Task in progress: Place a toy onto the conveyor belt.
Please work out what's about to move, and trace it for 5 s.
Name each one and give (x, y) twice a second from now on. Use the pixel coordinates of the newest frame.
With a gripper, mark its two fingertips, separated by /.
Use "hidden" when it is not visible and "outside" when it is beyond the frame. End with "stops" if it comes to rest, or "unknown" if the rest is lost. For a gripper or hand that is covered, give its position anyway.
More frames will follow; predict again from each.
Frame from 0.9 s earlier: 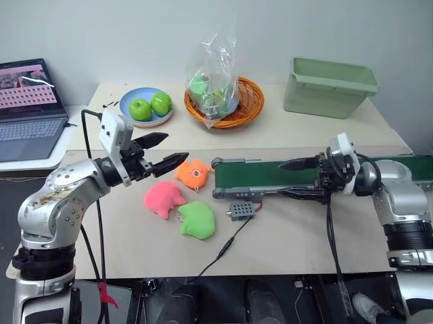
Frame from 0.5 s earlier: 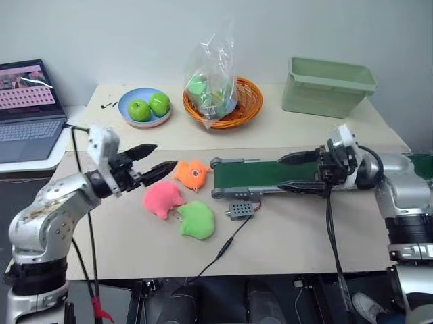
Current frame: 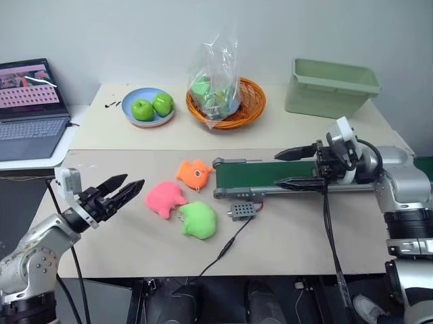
pink plush toy: (164, 199) (164, 199) (164, 199) (164, 199) (164, 199) (147, 177) (151, 172) (170, 169) (193, 156) (210, 160) (226, 169)
left gripper: (128, 175)/(145, 180) (133, 193)/(137, 187) (138, 202)/(141, 190) (146, 207)/(150, 192) (153, 203)/(156, 195) (141, 181)/(142, 176) (143, 173)/(148, 177) (169, 169)/(169, 176) (194, 156)/(192, 163) (211, 161)/(209, 167) (226, 170)/(224, 175)
right gripper: (274, 157)/(273, 182) (275, 159)/(274, 185) (277, 160)/(276, 186) (278, 159)/(276, 185) (278, 159)/(276, 186) (277, 159)/(275, 186) (277, 160)/(275, 186) (278, 162)/(276, 188) (279, 163)/(277, 190) (284, 164)/(280, 191) (289, 165)/(284, 192)

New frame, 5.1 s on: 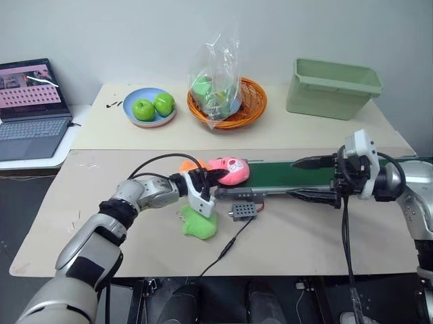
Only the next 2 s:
pink plush toy: (229, 171) (264, 170) (298, 168) (325, 167) hidden
left gripper: (229, 171)/(227, 177) (224, 155)/(223, 180) (188, 153)/(203, 175) (181, 160)/(198, 179) (183, 159)/(200, 177)
right gripper: (290, 165)/(285, 192) (288, 163)/(284, 191) (281, 159)/(279, 186) (271, 157)/(270, 183) (268, 157)/(267, 182)

